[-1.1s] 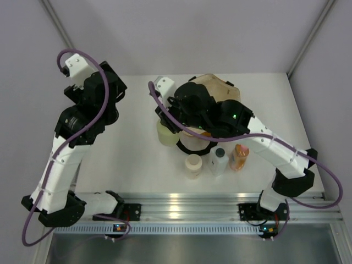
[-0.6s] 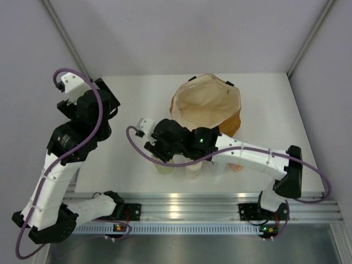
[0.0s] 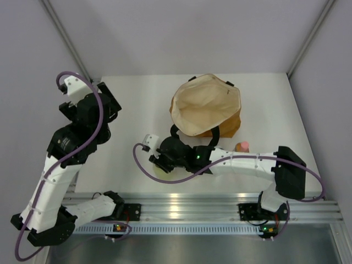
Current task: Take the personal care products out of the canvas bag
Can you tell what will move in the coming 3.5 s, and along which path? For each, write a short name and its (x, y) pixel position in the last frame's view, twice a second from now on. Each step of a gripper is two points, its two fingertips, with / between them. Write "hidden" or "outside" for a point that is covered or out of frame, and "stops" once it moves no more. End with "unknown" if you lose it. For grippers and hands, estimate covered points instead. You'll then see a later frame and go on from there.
robot's left gripper: (84, 110)/(108, 97) (84, 112)/(108, 99) (86, 112)/(109, 100) (88, 113)/(111, 101) (105, 110)/(129, 104) (98, 112)/(122, 104) (90, 119)/(114, 111) (92, 123)/(115, 116)
robot's right gripper: (157, 164)/(159, 158) (158, 163)/(161, 158) (161, 161)/(165, 155) (154, 154)/(168, 136) (198, 106)/(221, 99) (257, 111)/(283, 113) (269, 126)/(297, 127) (271, 130)/(300, 131)

